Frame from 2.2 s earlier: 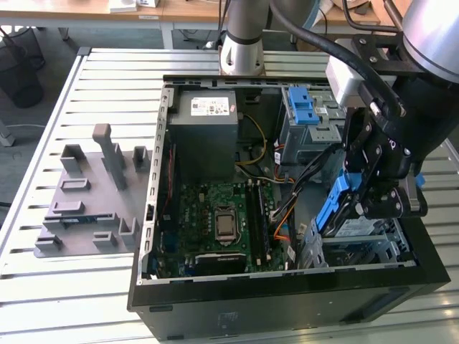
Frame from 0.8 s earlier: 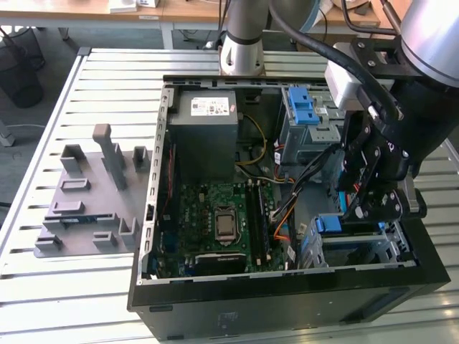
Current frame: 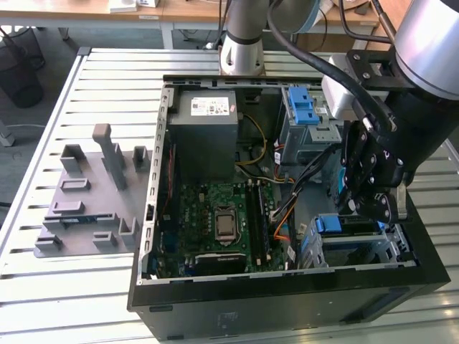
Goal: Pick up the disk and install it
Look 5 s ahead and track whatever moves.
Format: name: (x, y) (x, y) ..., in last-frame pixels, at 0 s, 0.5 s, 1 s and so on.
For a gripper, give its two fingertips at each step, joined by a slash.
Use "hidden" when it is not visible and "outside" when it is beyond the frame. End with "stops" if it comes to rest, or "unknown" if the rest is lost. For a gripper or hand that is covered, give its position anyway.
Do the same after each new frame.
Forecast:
black robot gripper: (337, 206)/(340, 213) (337, 208)/(340, 212) (337, 208)/(340, 212) (337, 208)/(340, 212) (340, 207)/(343, 211) (348, 205)/(350, 210) (355, 203)/(358, 208) (357, 201)/(360, 206) stops

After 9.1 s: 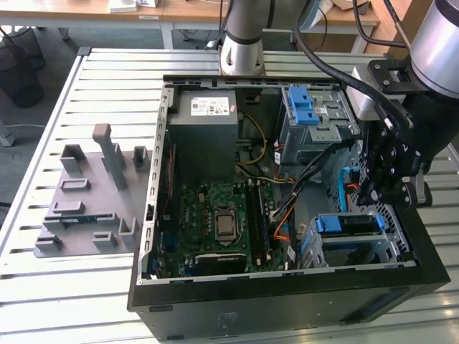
black robot gripper: (356, 201)/(359, 205) (356, 203)/(359, 208) (356, 206)/(359, 210) (356, 209)/(359, 213) stops

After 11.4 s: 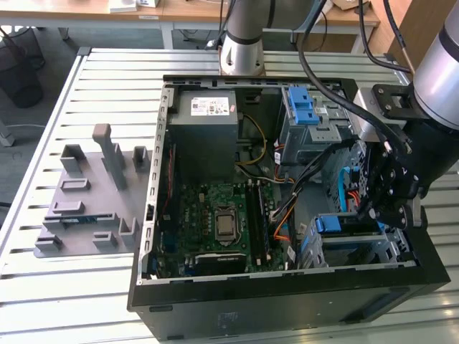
black robot gripper: (356, 215)/(359, 219) (357, 214)/(360, 218) (359, 213)/(361, 217) (360, 211)/(363, 215) (360, 203)/(364, 213) (360, 201)/(364, 213) (360, 201)/(364, 213) (360, 201)/(364, 213) (358, 201)/(362, 213) (355, 201)/(359, 213) (358, 197)/(362, 208)

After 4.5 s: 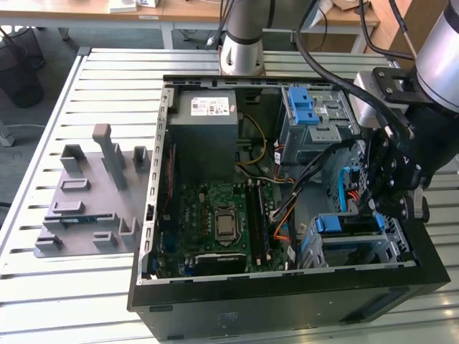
black robot gripper: (355, 201)/(359, 213) (358, 197)/(362, 208) (358, 194)/(362, 205) (356, 192)/(360, 203) (356, 187)/(360, 198) (356, 182)/(360, 193) (353, 179)/(357, 190) (351, 174)/(356, 185) (350, 168)/(354, 179) stops

